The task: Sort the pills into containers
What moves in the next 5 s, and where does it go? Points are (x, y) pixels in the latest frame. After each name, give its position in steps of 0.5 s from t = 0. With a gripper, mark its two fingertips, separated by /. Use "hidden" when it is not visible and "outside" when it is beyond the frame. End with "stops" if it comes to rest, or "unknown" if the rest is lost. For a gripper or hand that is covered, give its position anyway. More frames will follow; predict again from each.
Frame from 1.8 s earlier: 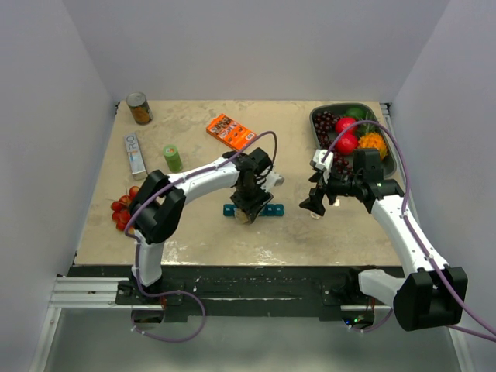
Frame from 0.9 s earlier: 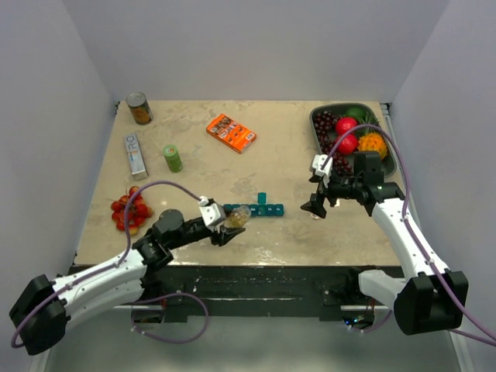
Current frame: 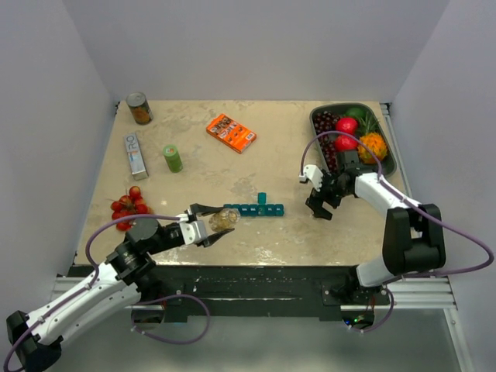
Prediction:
clear pill bottle: (224, 220) (225, 221) (231, 225) (244, 235) (256, 243) (259, 239) (260, 234) (258, 230) (258, 217) (261, 212) (266, 227)
small round bottle cap: (315, 215) (315, 215) hidden hidden (276, 226) (273, 227) (270, 224) (267, 220) hidden (267, 205) (273, 221)
robot's left gripper: (229, 209)/(234, 227) (229, 210)/(234, 228) (234, 217)/(238, 235) (250, 230)/(251, 248) (261, 237)/(261, 254) (262, 234)/(264, 250) (264, 230)/(267, 245) (261, 227)/(266, 241) (254, 210)/(263, 223) (259, 206)/(267, 220) (266, 225)/(269, 241)
robot's right gripper: (316, 215)/(323, 194) (314, 221)/(318, 202) (315, 217)/(316, 209) (290, 221)/(288, 211) (276, 233)/(272, 223) (275, 236)/(270, 225) (271, 232)/(267, 220) (267, 227)/(264, 217) (259, 211)/(263, 204) (266, 209)/(271, 185) (283, 235)/(269, 207)

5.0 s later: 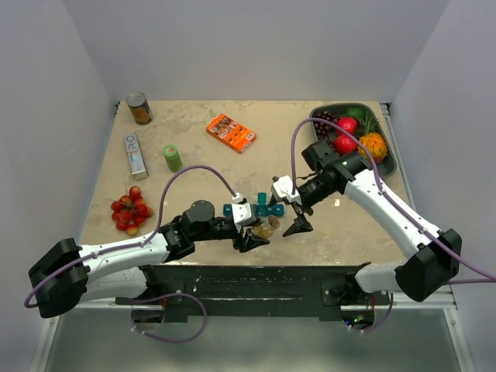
clear pill bottle: (267, 228) (267, 229) (263, 223) (260, 212) (260, 213) (267, 228) (265, 227) (256, 207) (260, 222) (265, 230) (259, 225)
small round bottle cap: (273, 222) (273, 223) (270, 216) (265, 204) (264, 206) (273, 222) (271, 219) (260, 198) (265, 215) (271, 224) (264, 216)
robot's left gripper: (266, 225)/(269, 241) (267, 226)/(270, 242) (264, 222)/(269, 238) (257, 207)/(266, 219) (261, 213)/(267, 228) (270, 228)/(271, 243) (269, 227)/(271, 241) (255, 205)/(265, 216) (261, 222)/(266, 236) (268, 229)/(269, 244) (259, 222)/(264, 235)
robot's right gripper: (283, 235)/(269, 207) (279, 235)/(269, 215) (272, 228)/(268, 216) (262, 213)/(265, 201) (278, 222)/(273, 192) (280, 236)/(268, 214) (273, 228)/(267, 216) (260, 217)/(264, 195) (281, 228)/(269, 196) (277, 237)/(266, 219) (263, 223)/(262, 212)

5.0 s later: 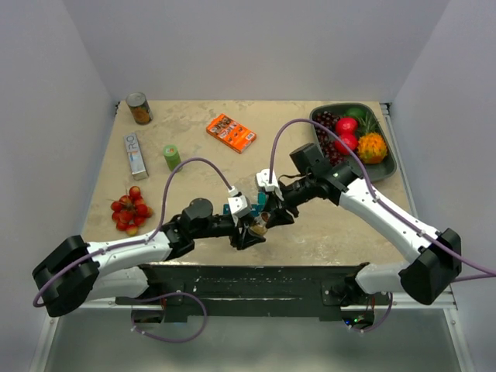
clear pill bottle: (260, 226) (250, 208) (254, 225) (263, 232) (260, 228) (261, 213) (262, 208) (263, 212) (283, 208) (329, 205) (354, 213)
small round bottle cap: (265, 217) (253, 200) (259, 218) (269, 225) (266, 220) (266, 204) (267, 199) (268, 203) (268, 205) hidden hidden
robot's left gripper: (261, 223)/(265, 237) (248, 207)/(257, 218) (258, 228)/(261, 243) (263, 233)/(265, 247) (262, 229)/(265, 243) (256, 198)/(266, 209) (262, 206)/(270, 219) (263, 207)/(270, 220) (253, 198)/(266, 218) (228, 191)/(246, 214) (219, 196)/(237, 219)
robot's right gripper: (265, 225)/(262, 214) (255, 221)/(260, 201) (277, 236)/(262, 207) (271, 239)/(260, 222) (265, 230)/(260, 218) (263, 198)/(266, 191) (264, 209)/(266, 195) (263, 208)/(264, 199) (274, 207)/(277, 198) (333, 199)/(340, 192) (353, 206)/(360, 199)

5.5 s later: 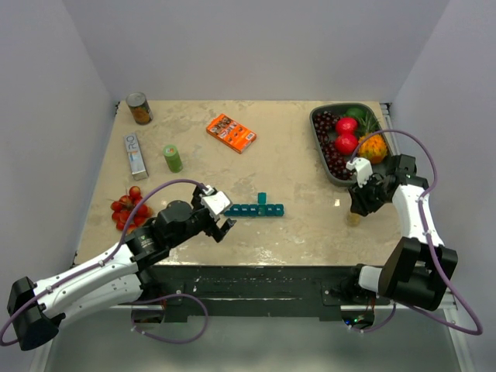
robot's left gripper: (218, 197)/(236, 220) (218, 197)/(235, 220) (218, 197)/(235, 220) (224, 202)/(238, 227) (228, 208)/(233, 232) (238, 200)/(241, 223) (240, 207)/(241, 218) stops
robot's right gripper: (353, 209)/(360, 203) (351, 213)/(362, 202) (352, 209)/(366, 194) (327, 198)/(336, 177) (276, 199)/(279, 188) (273, 192)/(275, 185) (271, 192)/(273, 189) (267, 189)/(269, 187) (264, 196)/(265, 195) (264, 206)/(265, 205) (263, 210)/(263, 209)

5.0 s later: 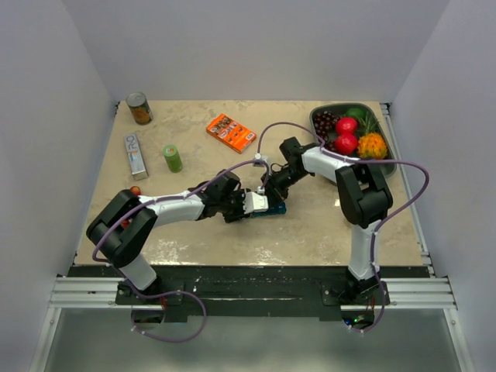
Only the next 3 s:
robot's left gripper: (242, 207)/(244, 218) (243, 206)/(244, 217) (243, 206)/(244, 217) (244, 205)/(245, 217) (244, 205)/(245, 216) (242, 200)/(247, 221) (218, 155)/(240, 180)
robot's right gripper: (263, 210)/(263, 209) (261, 205)/(262, 204) (263, 209)/(263, 208) (263, 204)/(264, 204) (266, 208)/(267, 206) (286, 187)/(288, 180) (326, 150)/(353, 131)

